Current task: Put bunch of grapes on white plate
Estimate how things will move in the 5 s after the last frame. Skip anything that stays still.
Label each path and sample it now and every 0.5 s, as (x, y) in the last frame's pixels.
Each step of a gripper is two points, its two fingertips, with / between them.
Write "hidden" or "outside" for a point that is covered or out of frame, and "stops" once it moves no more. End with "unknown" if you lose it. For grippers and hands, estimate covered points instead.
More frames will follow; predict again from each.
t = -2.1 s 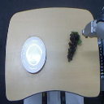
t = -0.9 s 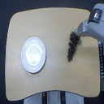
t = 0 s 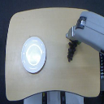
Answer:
bunch of dark grapes: (73, 45) (73, 45) (73, 45) (73, 45) (72, 46) (72, 45) (71, 44) (66, 42) (62, 40) (51, 42) (38, 45)
robot gripper: (70, 40)/(83, 41) (68, 42)/(81, 44) (68, 44)/(80, 45) (68, 44)/(79, 45) (69, 44)/(76, 45) (70, 44)/(74, 44) (70, 42)/(72, 42) (65, 40)/(68, 41) (61, 39)/(64, 39) (50, 40)/(53, 41) (36, 44)/(39, 44)

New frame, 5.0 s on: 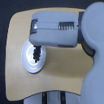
bunch of dark grapes: (38, 45) (33, 51) (33, 52) stops
robot gripper: (36, 44)/(39, 44) (32, 50)/(35, 50) (32, 51)/(34, 51) (31, 52)/(34, 52) (30, 52)/(36, 52) (29, 52)/(38, 52) (28, 51)/(39, 52) (27, 51)/(39, 52) (24, 45)/(38, 46) (23, 35)/(38, 36) (30, 28)/(45, 29)

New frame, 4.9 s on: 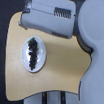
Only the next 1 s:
robot gripper: (26, 29)/(41, 30) (43, 25)/(58, 26) (67, 22)/(82, 24)

